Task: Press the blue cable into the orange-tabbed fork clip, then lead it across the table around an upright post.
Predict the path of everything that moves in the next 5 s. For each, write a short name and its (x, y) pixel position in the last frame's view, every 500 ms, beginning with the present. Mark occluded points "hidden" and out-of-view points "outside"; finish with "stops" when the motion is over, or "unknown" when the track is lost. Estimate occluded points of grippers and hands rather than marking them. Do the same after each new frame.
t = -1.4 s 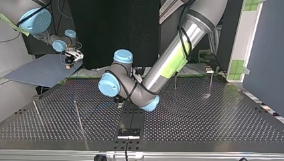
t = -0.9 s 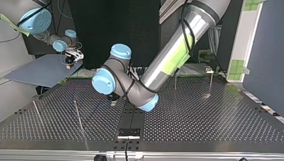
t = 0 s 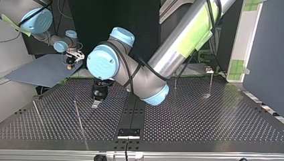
robot's left gripper: (95, 102) (87, 96) (88, 96) (94, 97) (101, 99) (102, 99) (102, 96) (99, 96) (95, 91) (99, 82) (105, 77)

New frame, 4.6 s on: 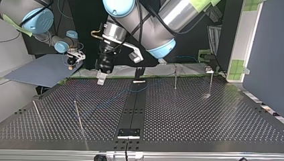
robot's left gripper: (100, 81) (107, 77) (115, 71) (123, 66) (139, 64) (148, 58) (155, 48) (157, 45) stops

